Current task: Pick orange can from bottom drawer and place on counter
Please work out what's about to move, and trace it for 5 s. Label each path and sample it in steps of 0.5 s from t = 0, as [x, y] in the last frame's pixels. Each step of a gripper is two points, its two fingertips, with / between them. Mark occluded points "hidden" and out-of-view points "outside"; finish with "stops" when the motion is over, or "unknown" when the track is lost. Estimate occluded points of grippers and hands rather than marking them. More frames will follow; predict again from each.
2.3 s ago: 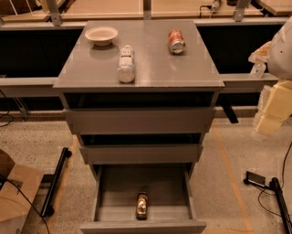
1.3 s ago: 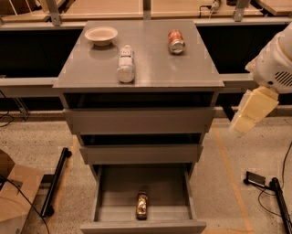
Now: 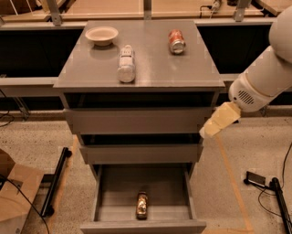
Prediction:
robot gripper with cream fingers: [202, 134]/[237, 94] [175, 148]/[212, 122] [151, 165]/[188, 146] [149, 168]/[186, 153] [148, 171]/[183, 159] [145, 174]/[180, 165] [141, 177]/[176, 174] [137, 181]/[174, 179] [135, 185]/[171, 185] [133, 190]/[168, 193] [130, 196]/[163, 204]

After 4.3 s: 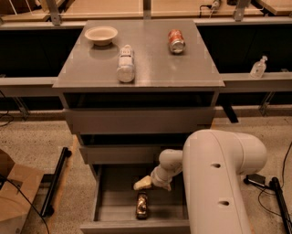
orange can: [142, 206] [142, 206] [142, 206] [142, 206] [141, 207] [141, 205] [141, 199] [149, 188] [157, 185] [166, 196] [175, 199]
robot gripper with cream fingers: [134, 187]/[170, 190] [131, 194]/[164, 200] [127, 201]/[159, 211] [127, 202]/[157, 211] [133, 206]/[149, 210] [133, 204]/[149, 208] [133, 197]/[148, 201] [141, 188]/[156, 191] [149, 186]/[164, 187] [157, 196]/[174, 200] [167, 199]/[184, 203]

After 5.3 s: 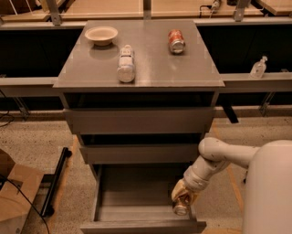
orange can: [182, 198] [193, 181] [195, 180] [202, 178] [216, 174] [225, 169] [225, 165] [231, 138] [237, 106] [236, 77] [238, 71]
robot gripper with cream fingers: [173, 198]/[192, 202] [182, 182]/[201, 185] [184, 181]/[203, 185] [191, 180]/[211, 185] [204, 176]/[227, 181] [213, 171]/[238, 177] [213, 165]/[238, 172] [218, 139]/[244, 146] [224, 108]/[250, 114] [221, 81]/[249, 87] [223, 74]/[250, 81]

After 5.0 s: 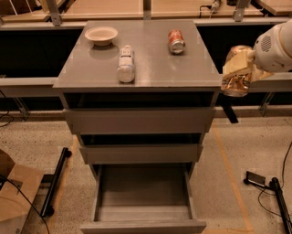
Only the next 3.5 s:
orange can: [238, 71] [228, 62] [213, 53] [197, 53] [189, 53] [183, 55] [181, 58] [178, 64]
robot gripper with cream fingers: [223, 74]/[250, 81] [214, 66]/[241, 72] [199, 56]/[225, 61] [185, 55]/[210, 60] [178, 55]/[200, 61] [173, 57]/[194, 63] [169, 59]/[192, 66] [159, 52]/[210, 66]

